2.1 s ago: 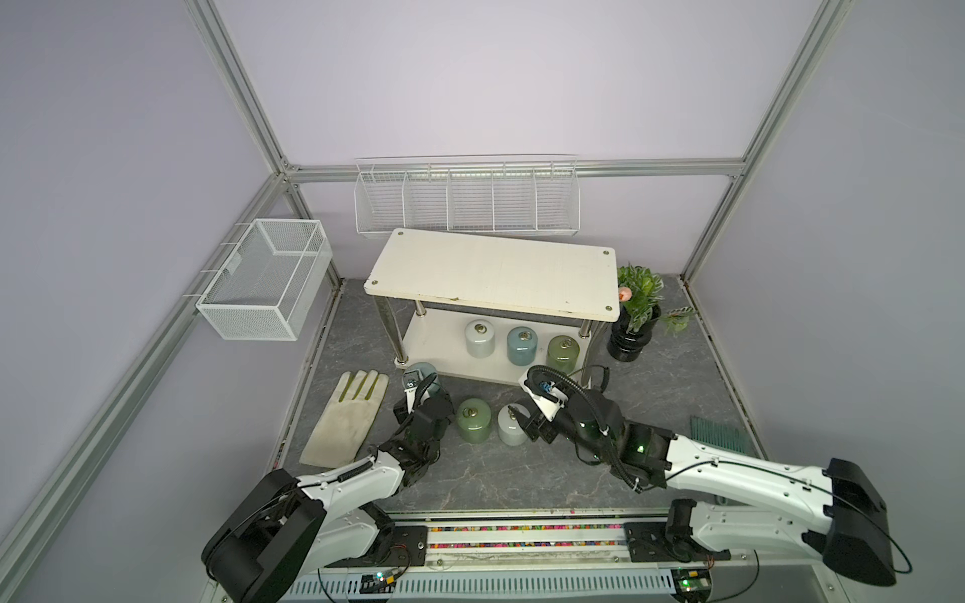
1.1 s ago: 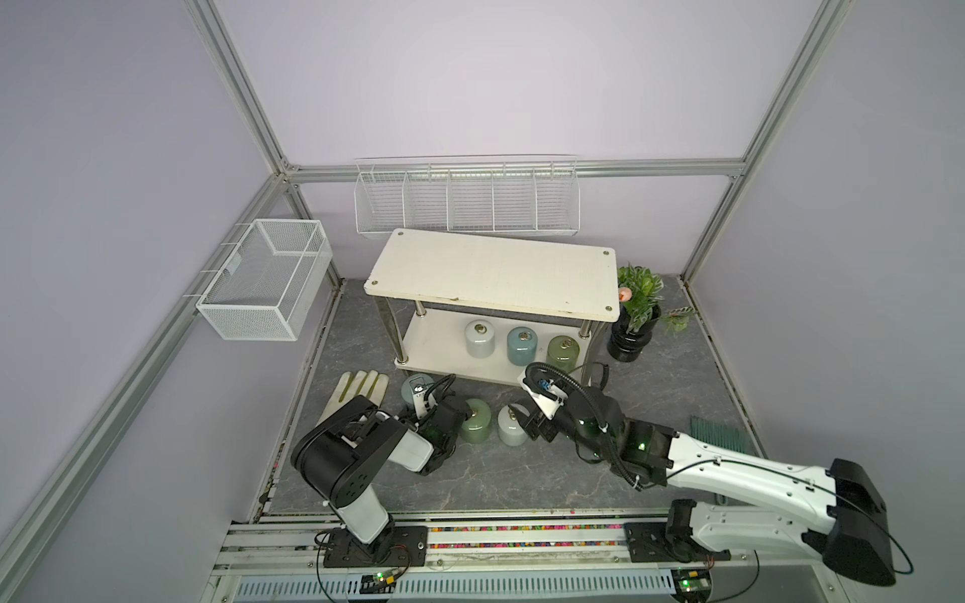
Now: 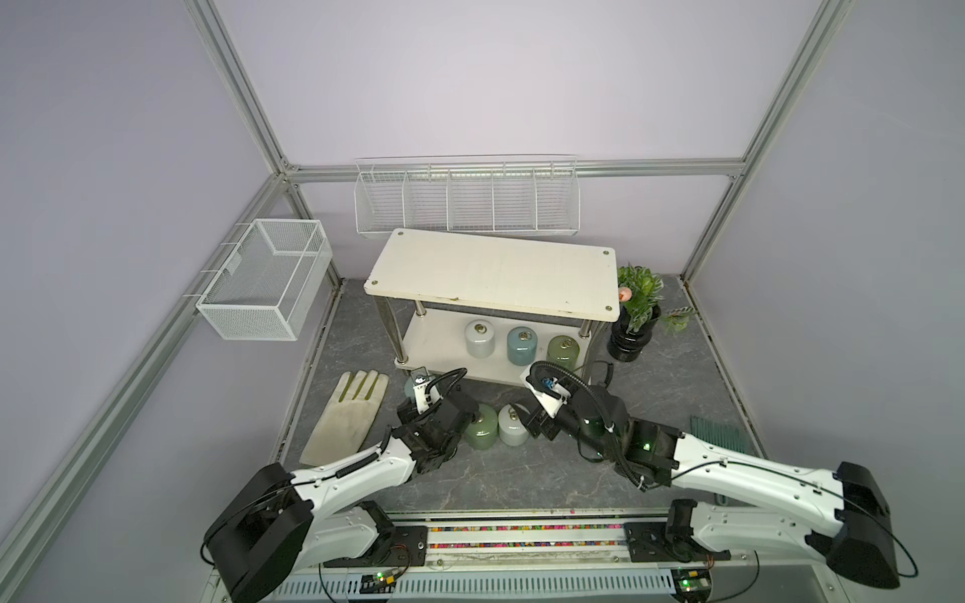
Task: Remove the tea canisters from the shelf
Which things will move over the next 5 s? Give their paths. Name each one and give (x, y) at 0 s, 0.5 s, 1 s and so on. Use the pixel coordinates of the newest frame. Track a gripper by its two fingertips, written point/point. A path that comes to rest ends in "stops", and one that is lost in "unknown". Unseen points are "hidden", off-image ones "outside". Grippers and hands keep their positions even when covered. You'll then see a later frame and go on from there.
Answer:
robot's left gripper: (409, 399)/(448, 386) (406, 384)/(449, 377) (437, 367)/(476, 376) (455, 358)/(490, 372) (464, 352)/(497, 365) (467, 343)/(499, 355) (468, 327)/(501, 335) (467, 328)/(501, 335) (469, 329)/(498, 334) (468, 329)/(496, 334) (464, 334)/(492, 340)
robot's right gripper: (510, 401)/(537, 370) (513, 399)/(541, 368) (521, 398)/(550, 369) (524, 413)/(551, 384) (519, 412)/(544, 383) (514, 406)/(540, 378) (507, 403)/(532, 374) stops

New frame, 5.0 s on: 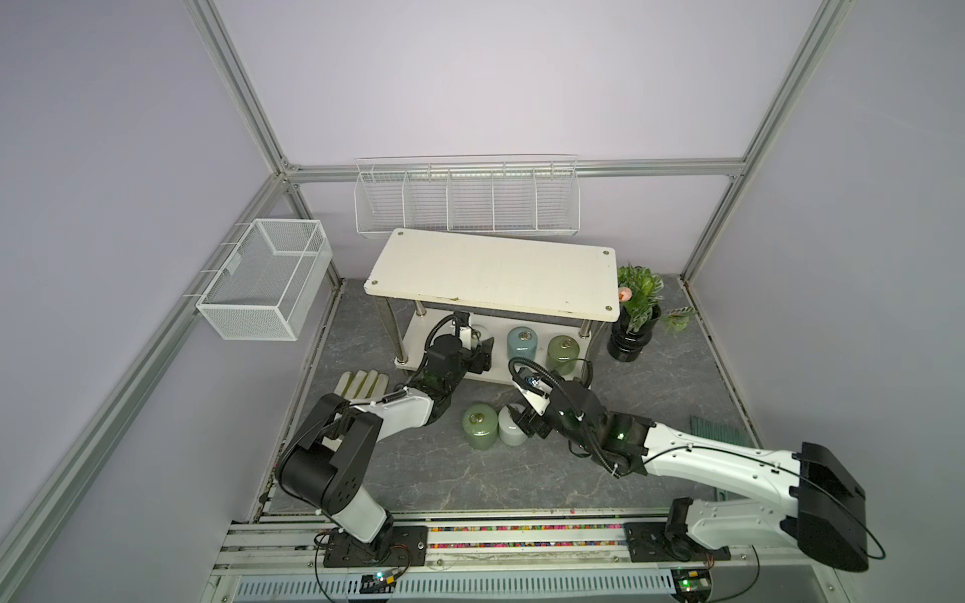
white tea canister: (475, 342) (461, 354) (456, 370) (459, 385) (460, 386) (458, 387) stops
robot's left gripper: (464, 334)/(492, 340) (449, 340)/(479, 346) (439, 362)/(470, 368) (446, 378)/(476, 384) (447, 379)/(477, 384) (440, 382)/(471, 384) (436, 381)/(469, 381) (432, 380)/(469, 381) (442, 354)/(481, 358) (491, 348)/(525, 361) (510, 349)/(543, 366)
robot's right gripper: (507, 403)/(532, 374) (506, 403)/(532, 374) (507, 401)/(532, 372) (506, 402)/(532, 372) (504, 403)/(529, 373) (504, 404)/(529, 373) (503, 404)/(529, 374) (503, 404)/(529, 374) (506, 401)/(533, 371) (539, 393)/(573, 364) (550, 389)/(587, 362)

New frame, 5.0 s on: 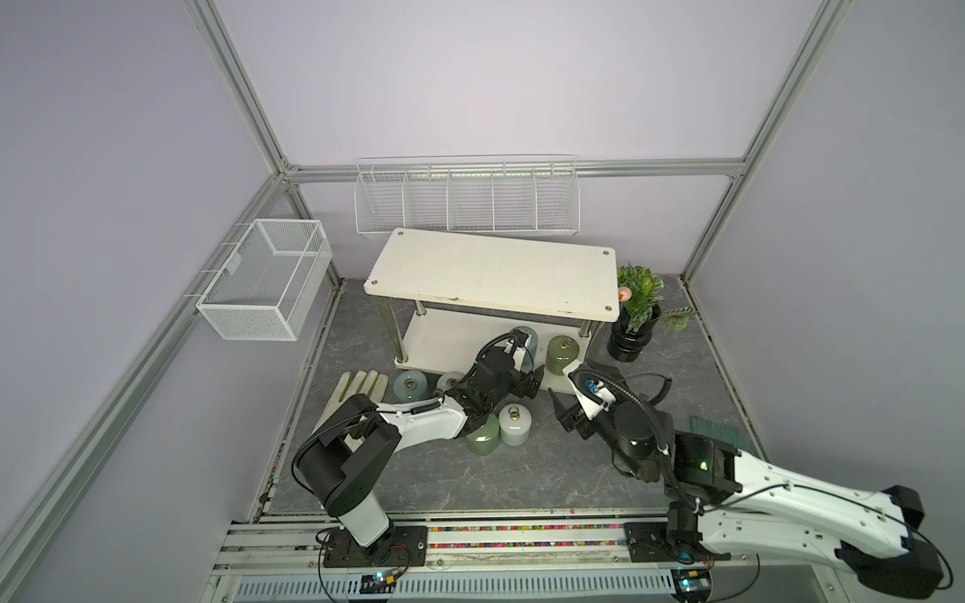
blue tea canister: (522, 345) (522, 345) (523, 345) (523, 345) (522, 345) (520, 345) (510, 341) (483, 359) (461, 383) (444, 408) (433, 429)
robot's left gripper: (510, 349)/(543, 367) (506, 335)/(541, 350) (507, 336)/(542, 350) (503, 332)/(538, 343) (507, 333)/(536, 342) (506, 332)/(534, 341) (494, 328)/(524, 338) (465, 350)/(497, 359) (444, 372)/(478, 380) (420, 396)/(455, 398) (421, 412)/(455, 410)
robot's right gripper: (550, 389)/(586, 362) (550, 390)/(585, 364) (547, 388)/(582, 362) (540, 390)/(575, 363) (540, 389)/(575, 361) (541, 387)/(575, 360) (539, 387)/(573, 360) (531, 390)/(564, 362) (526, 393)/(558, 364) stops

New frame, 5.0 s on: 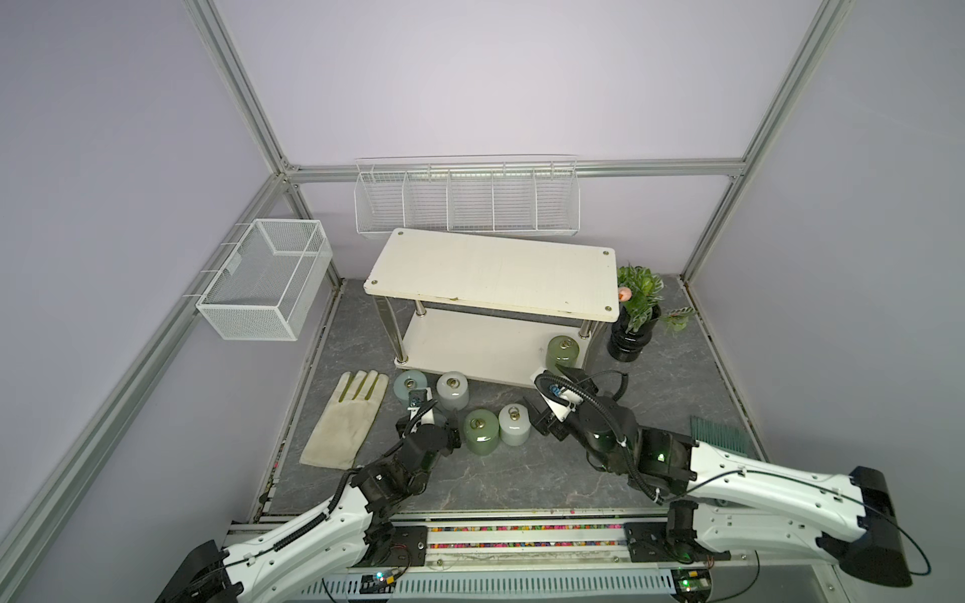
robot's left gripper: (420, 412)/(455, 411) (419, 411)/(459, 409) (446, 372)/(487, 377) (503, 343)/(536, 361) (528, 348)/(554, 373) (541, 336)/(568, 360) (551, 337)/(579, 361) (555, 333)/(584, 356) (558, 335)/(584, 354) (558, 335)/(582, 352) (551, 338)/(575, 355)
robot's right gripper: (524, 395)/(555, 366) (524, 395)/(555, 366) (526, 395)/(558, 366) (559, 378)/(599, 353) (570, 372)/(613, 349) stops

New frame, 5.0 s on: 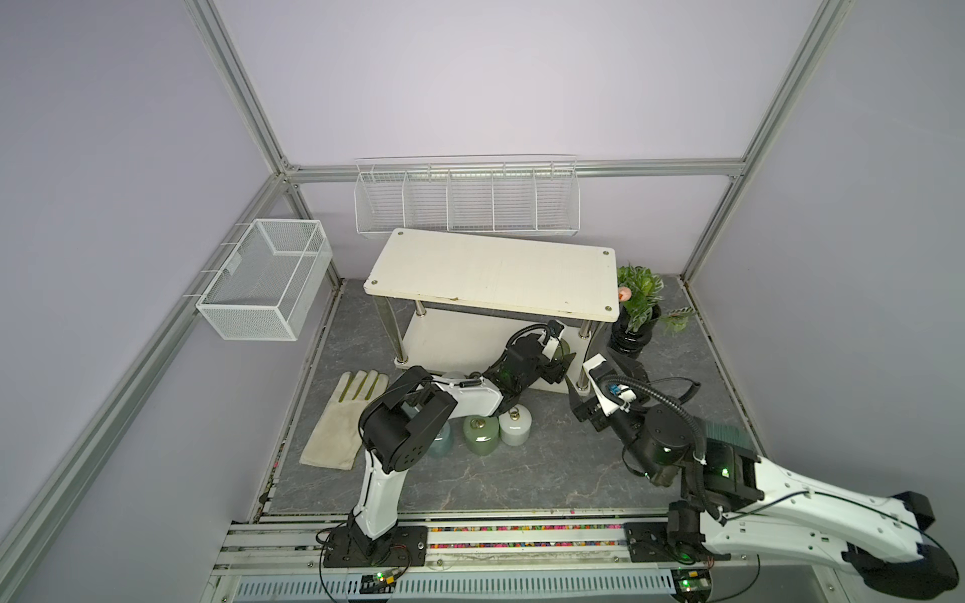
olive tea canister: (556, 357) (553, 368) (560, 384) (568, 398) (579, 418) (584, 427) stops
robot's left gripper: (551, 338)/(575, 355) (543, 336)/(568, 354) (552, 358)/(575, 379) (564, 376)/(587, 400) (580, 401)/(601, 426) (587, 410)/(607, 436) (590, 410)/(611, 437) (588, 409)/(613, 442) (594, 394)/(621, 434) (507, 367)/(550, 402) (345, 374)/(401, 368)
robot's right gripper: (567, 375)/(608, 351) (565, 375)/(606, 351) (563, 374)/(604, 350) (561, 374)/(602, 350) (562, 375)/(602, 351) (561, 377)/(601, 353) (561, 378)/(600, 353) (562, 378)/(602, 353) (584, 349)/(631, 329) (647, 353)/(698, 350) (641, 377)/(682, 380)

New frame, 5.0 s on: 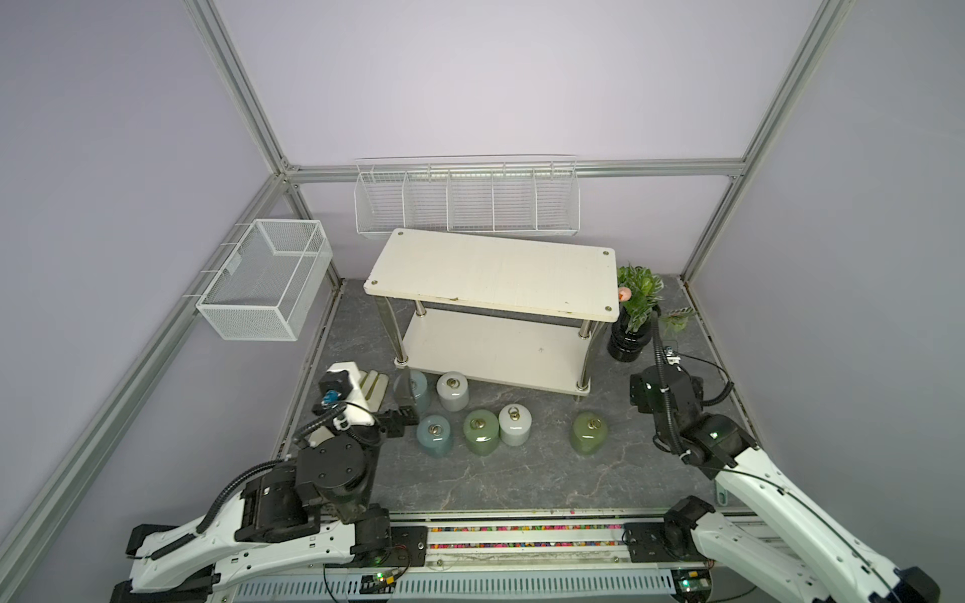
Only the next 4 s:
robot's left gripper: (354, 372)/(409, 368) (294, 385)/(355, 370) (273, 315)/(348, 302) (324, 299)/(376, 289) (319, 349)/(362, 330) (338, 371)/(377, 354) (342, 369)/(380, 354) (351, 369)/(387, 356) (353, 363)/(390, 352)
robot's right gripper: (641, 375)/(683, 378) (630, 370)/(666, 373) (625, 365)/(661, 367) (627, 363)/(662, 365) (626, 364)/(661, 365) (646, 363)/(680, 368) (636, 361)/(669, 365) stops

